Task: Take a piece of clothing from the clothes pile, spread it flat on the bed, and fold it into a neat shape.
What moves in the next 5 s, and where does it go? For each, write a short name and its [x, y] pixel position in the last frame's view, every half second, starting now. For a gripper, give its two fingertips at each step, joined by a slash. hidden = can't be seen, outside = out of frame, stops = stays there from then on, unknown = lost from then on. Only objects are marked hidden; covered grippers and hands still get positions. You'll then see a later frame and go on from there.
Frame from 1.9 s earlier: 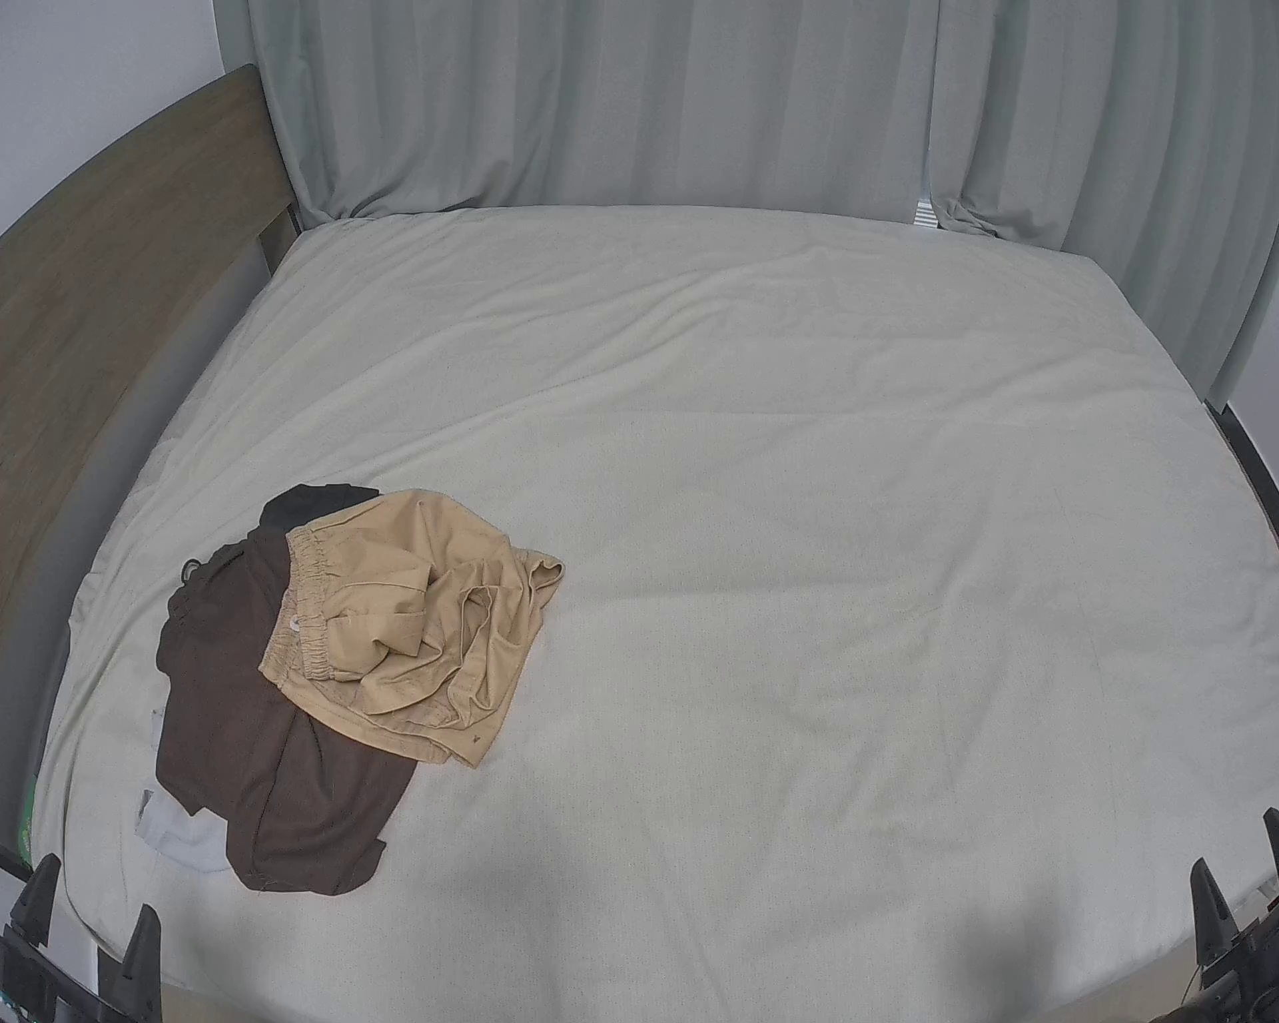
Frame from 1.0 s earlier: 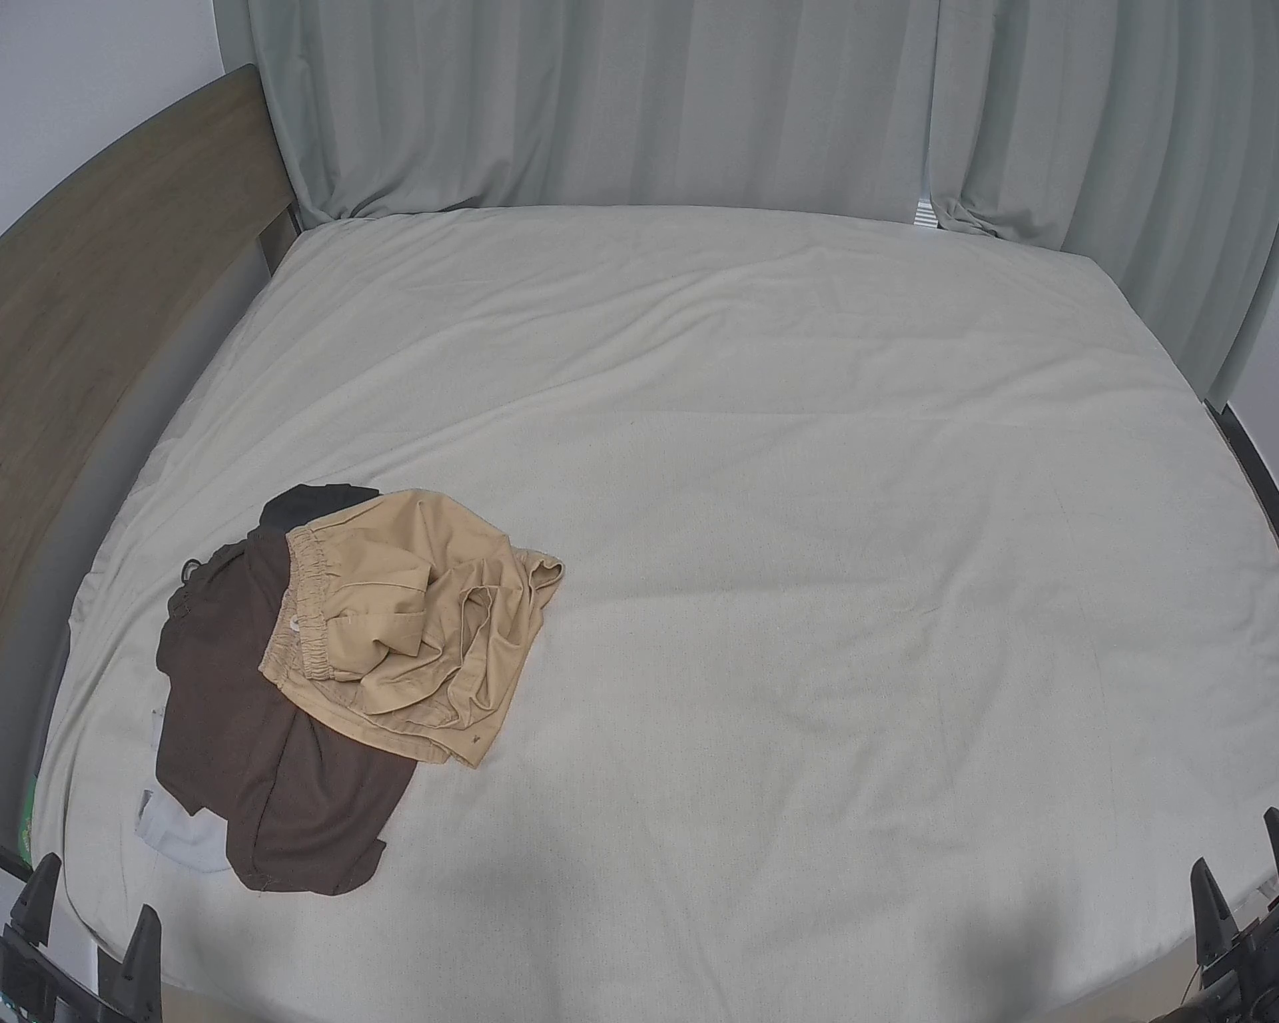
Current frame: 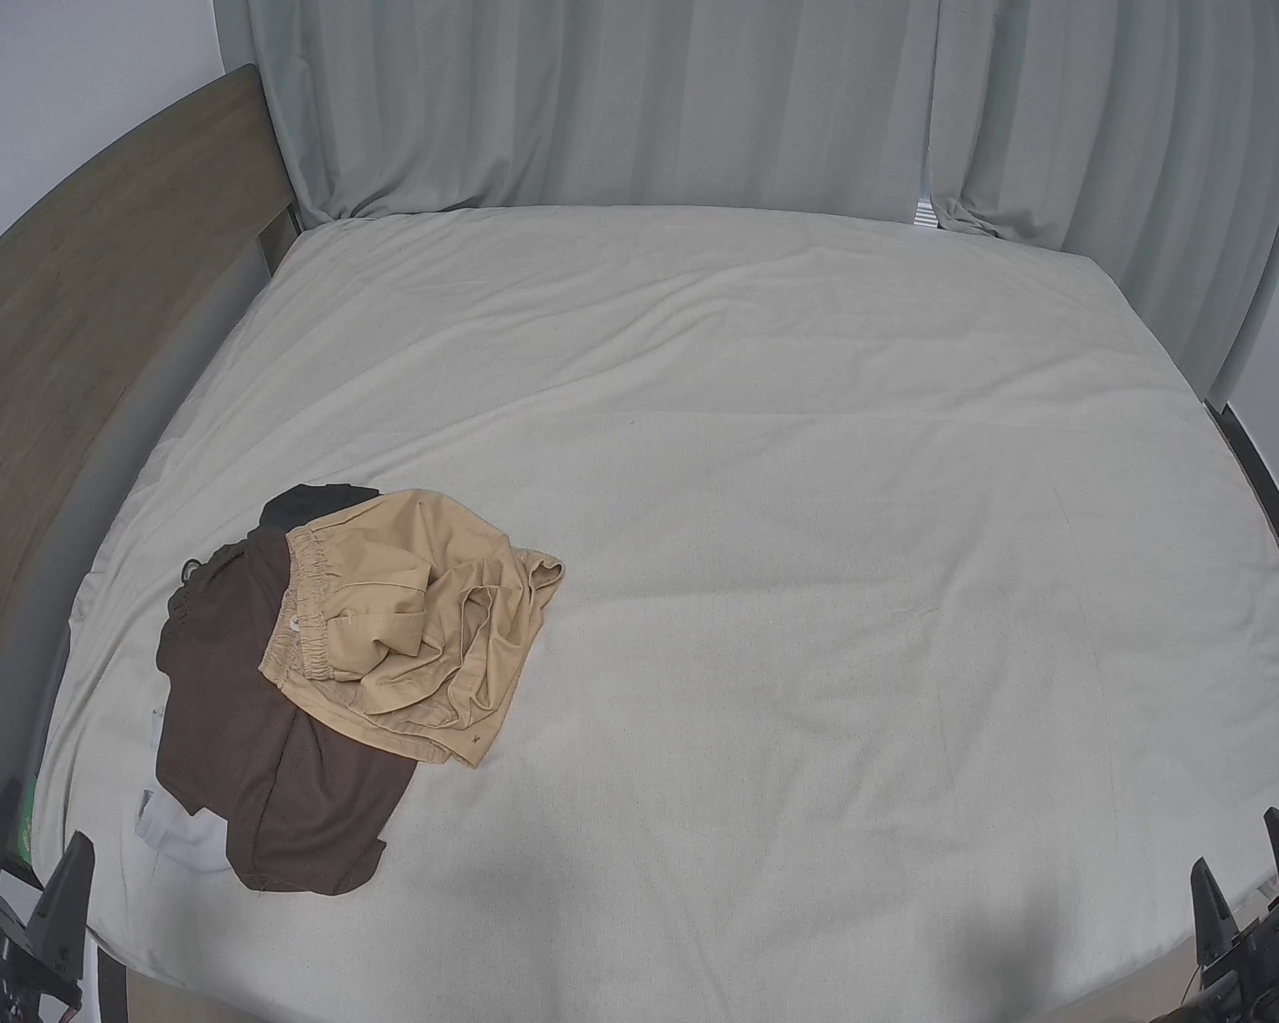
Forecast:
robot's left gripper: [15, 777]/[80, 835] [64, 741]/[103, 762] [112, 680]/[146, 677] [163, 671]/[204, 666] [173, 640]/[212, 618] [198, 622]/[235, 593] [223, 611]/[266, 593] [244, 606]/[287, 585] [261, 608]/[304, 589] [288, 614]/[330, 596] [325, 614]/[367, 596]

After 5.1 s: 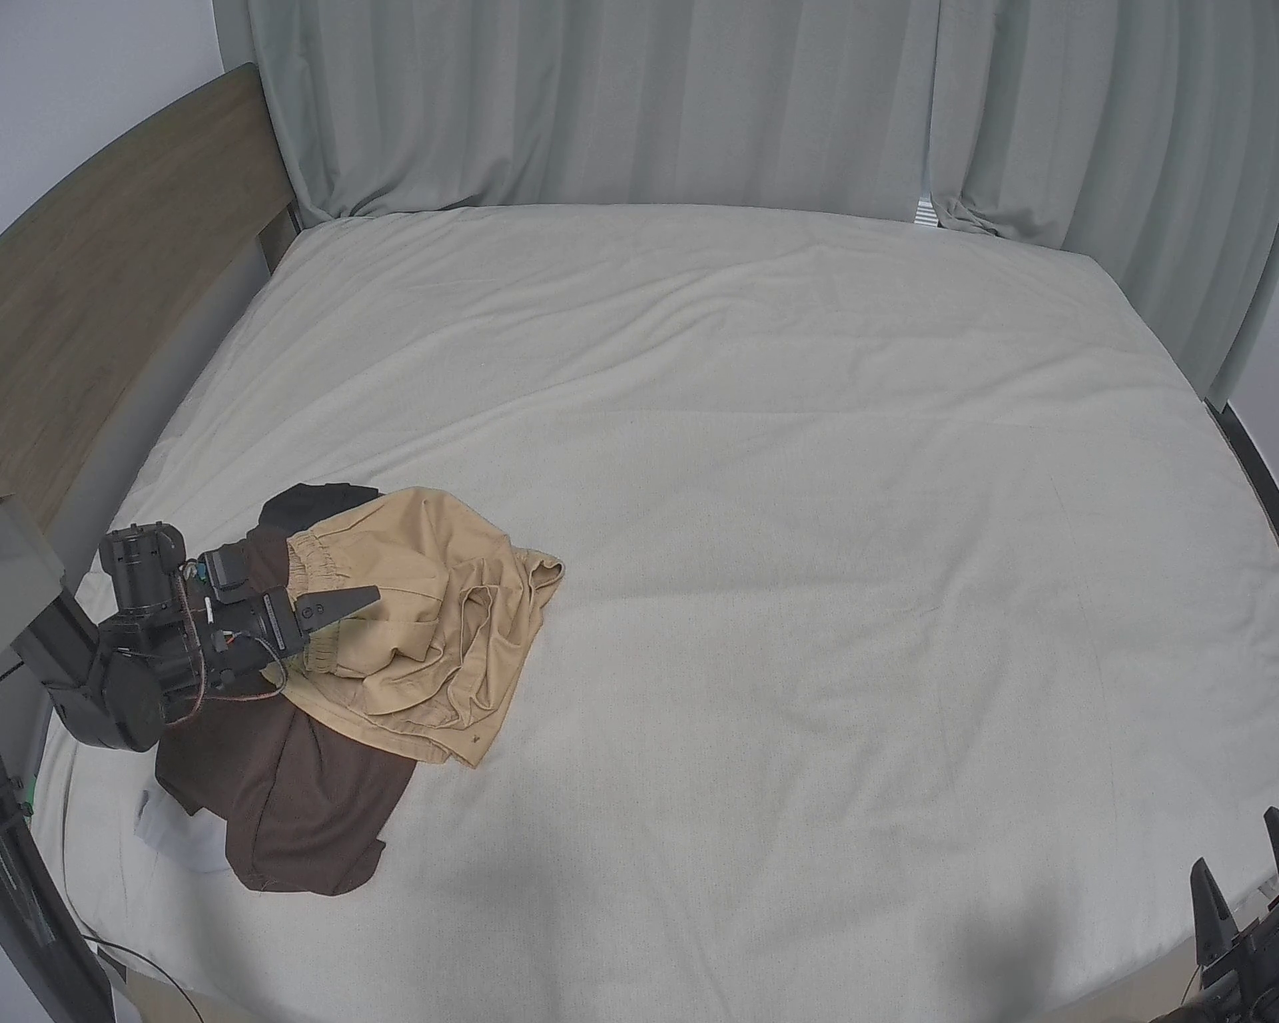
tan shorts: [410, 623] [412, 623] [413, 625] [414, 627] [412, 629] [413, 631] [422, 639] [436, 647] [473, 651] [540, 668] [606, 685]
robot's left gripper: [329, 610]/[371, 592] [346, 602]/[390, 591] [369, 607]/[374, 606] [354, 589]/[356, 588] [311, 560]/[312, 559] [309, 581]/[311, 579] [315, 575]/[317, 574] [336, 554]/[338, 552] [415, 480]/[417, 475] [524, 469]/[527, 464] [683, 471]/[688, 465]

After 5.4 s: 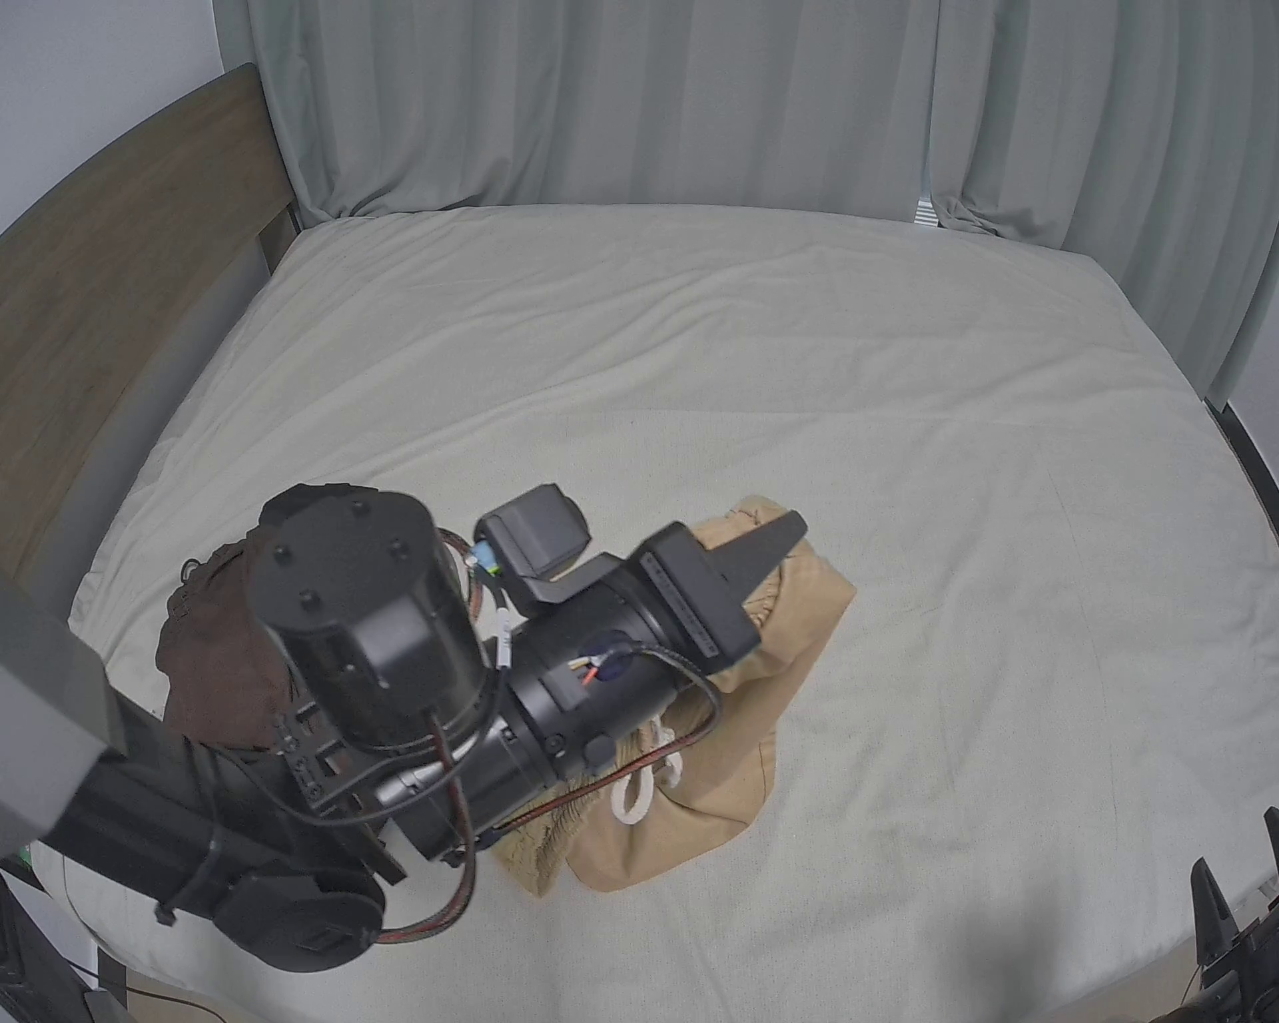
tan shorts: [659, 699] [735, 710] [819, 697] [920, 599] [767, 647] [713, 672] [700, 684] [687, 695] stops
robot's left gripper: [789, 522]/[796, 518] [912, 543]/[919, 539] [1018, 449]/[1024, 443] [1024, 193]/[1029, 182] [700, 455]/[704, 449] [580, 552]/[582, 549] [510, 580]/[513, 578] [463, 579]/[466, 577] [449, 603]/[452, 602] [447, 601]/[451, 600] [444, 590]/[447, 589]
robot's right gripper: [1205, 854]/[1271, 807] [1205, 854]/[1271, 807] [1205, 854]/[1271, 807] [1205, 854]/[1271, 807] [1205, 854]/[1272, 807] [1205, 854]/[1272, 807] [1205, 855]/[1271, 807] [1204, 855]/[1272, 807] [1204, 855]/[1271, 806] [1205, 855]/[1271, 806] outside

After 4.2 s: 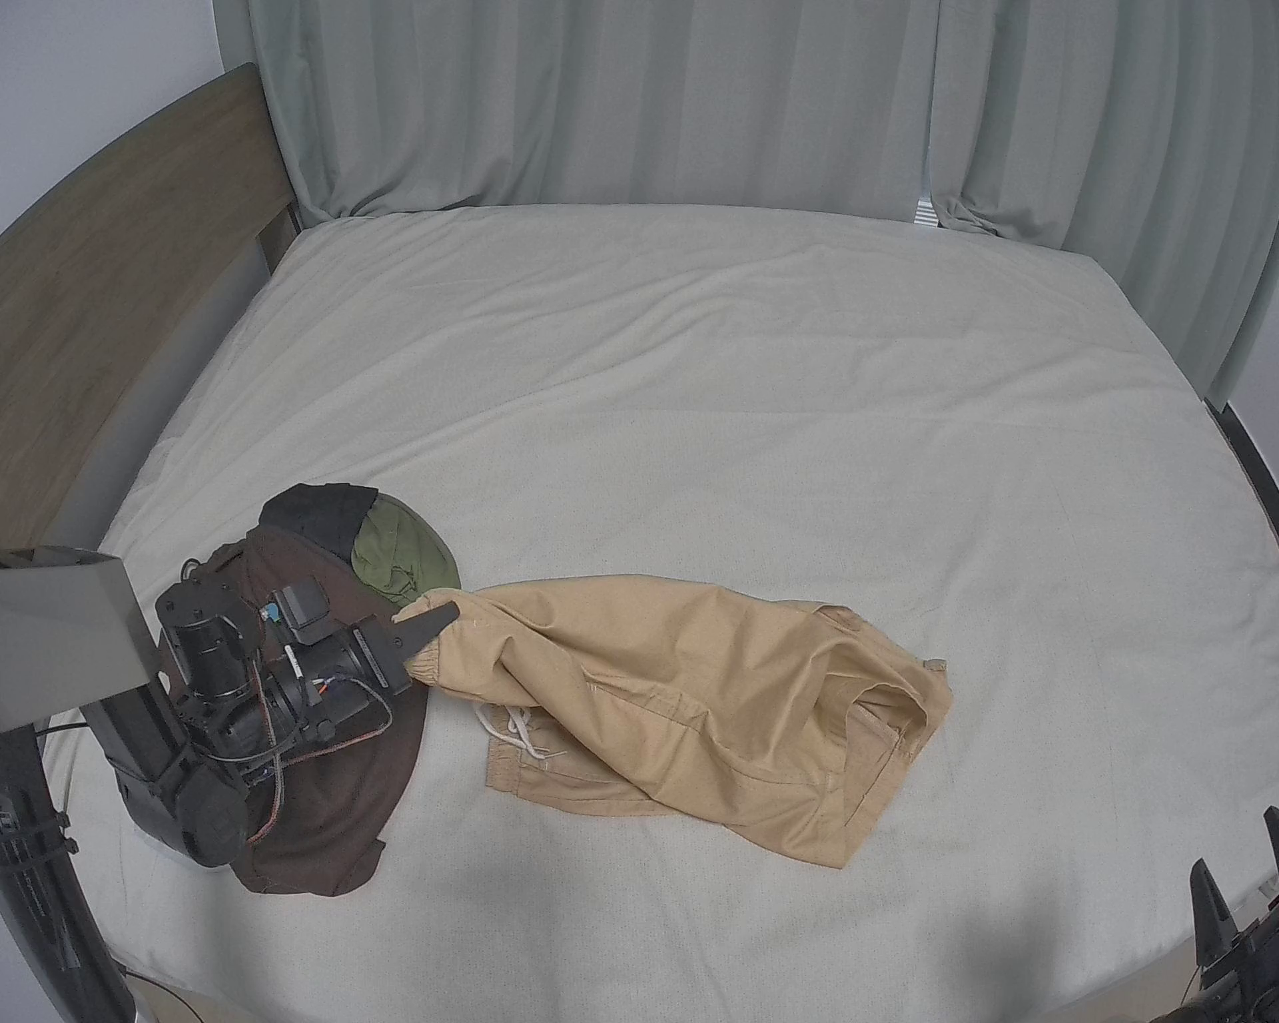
robot's left gripper: [450, 609]/[453, 608] [444, 591]/[448, 590] stops
robot's right gripper: [1204, 855]/[1271, 806] [1218, 843]/outside outside [1215, 804]/[1224, 722] [1129, 737]/[1137, 671] [1023, 709]/[1037, 660] [961, 705]/[990, 673] [918, 713]/[955, 695] [872, 747]/[917, 734] [842, 749]/[888, 738] [802, 758]/[854, 747]

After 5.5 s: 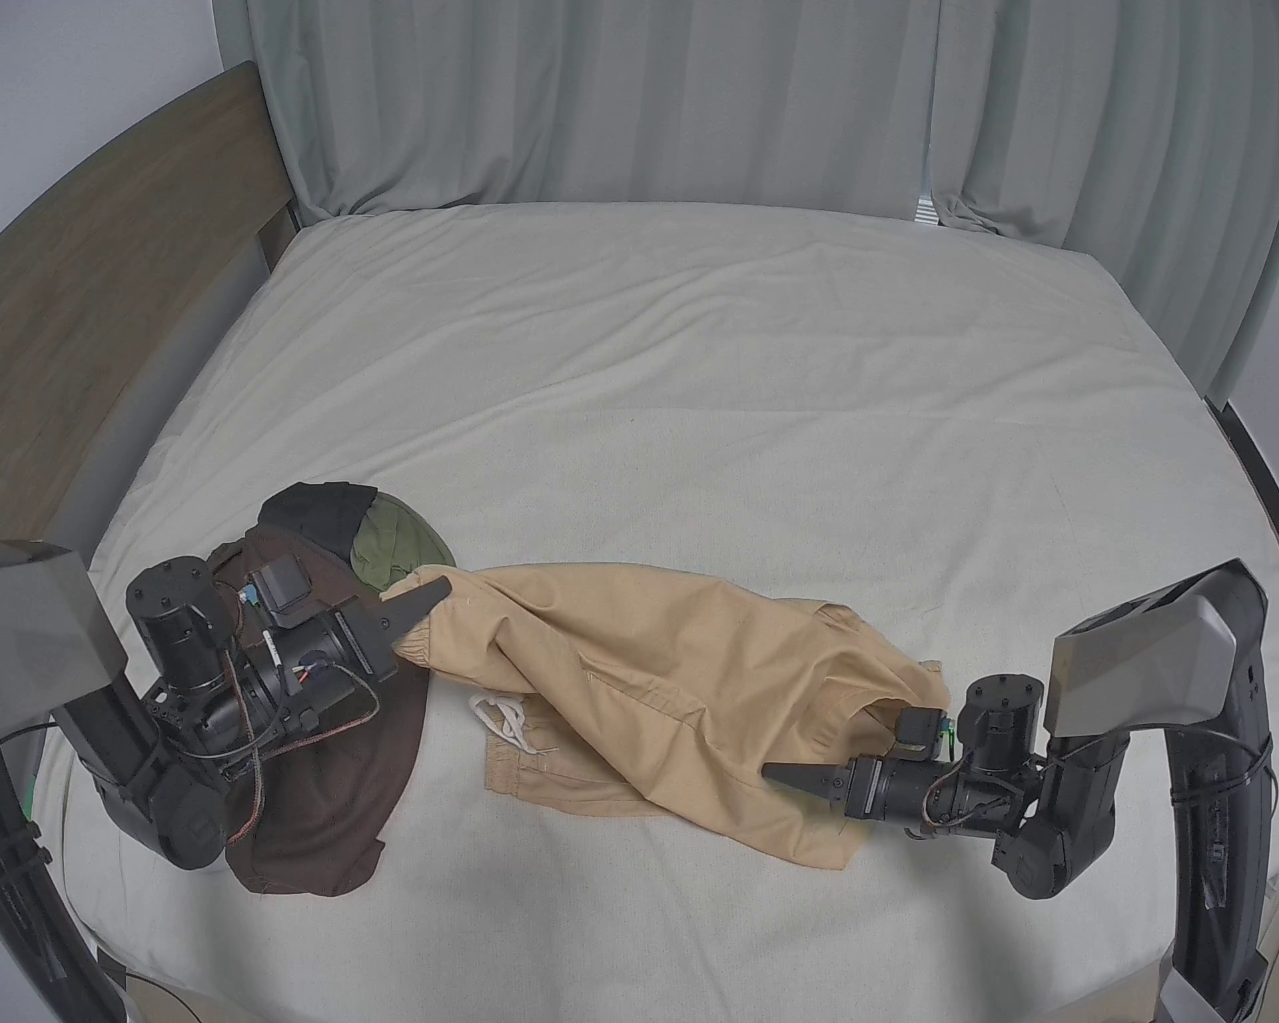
tan shorts: [679, 699] [679, 699] [679, 699] [679, 699] [679, 697] [679, 698] [679, 699] [678, 696] [674, 687] [659, 677] [642, 673]
robot's left gripper: [441, 584]/[444, 583] [440, 581]/[443, 580] [441, 582]/[444, 581] [442, 580]/[445, 579] [442, 579]/[445, 577] [441, 577]/[444, 576] [441, 575]/[444, 574] [441, 576]/[444, 575] [438, 559]/[441, 558] [438, 537]/[441, 536] [409, 514]/[411, 513]
robot's right gripper: [768, 764]/[815, 769] [782, 763]/[824, 770] [784, 757]/[829, 761] [803, 761]/[807, 761] [846, 754]/[847, 754] [824, 764]/[844, 766] [789, 798]/[822, 796] [794, 797]/[807, 795] [818, 757]/[820, 757] [864, 714]/[865, 713] [879, 662]/[880, 661]

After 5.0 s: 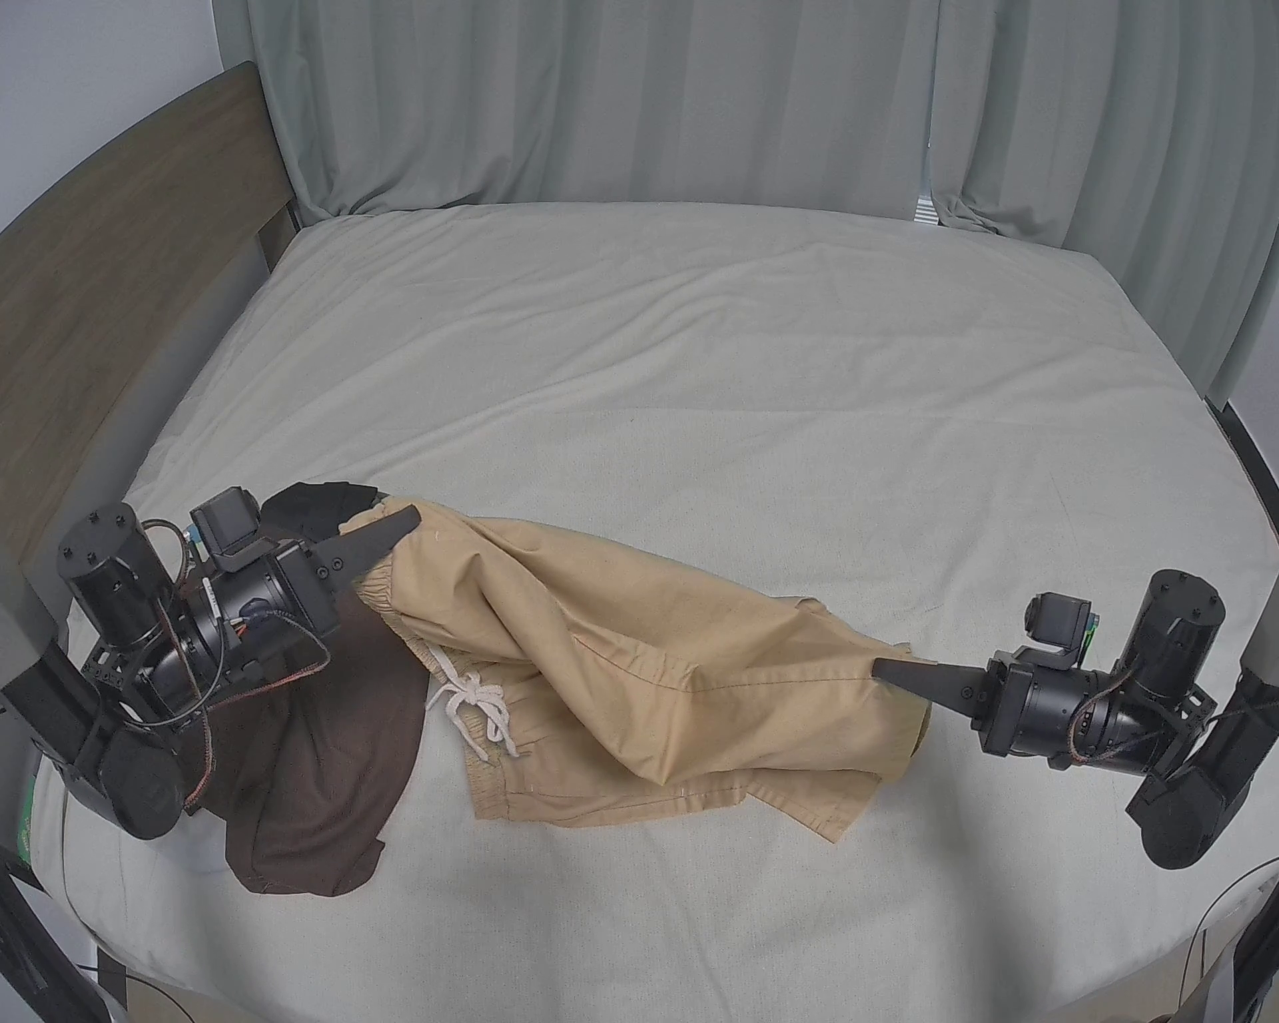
tan shorts: [642, 673] [627, 671] [639, 671] [649, 664] [657, 656] [663, 648] [668, 640] [669, 636] [666, 628] [665, 619] [667, 611]
robot's left gripper: [409, 514]/[411, 513] [386, 497]/[388, 497] [399, 514]/[401, 515] [400, 515]/[403, 515] [400, 514]/[403, 515] [400, 516]/[403, 516] [401, 515]/[404, 516] [402, 506]/[404, 507] [395, 492]/[398, 493] [402, 462]/[405, 462] [415, 462]/[418, 462]
robot's right gripper: [879, 662]/[880, 661] [883, 643]/[884, 643] [908, 598]/[909, 597] [944, 550]/[944, 551] [960, 529]/[961, 530] [977, 511]/[977, 512] [998, 495]/[998, 497] [1003, 496]/[1003, 497] [998, 486]/[998, 487] [976, 463]/[977, 465] [959, 431]/[960, 432]

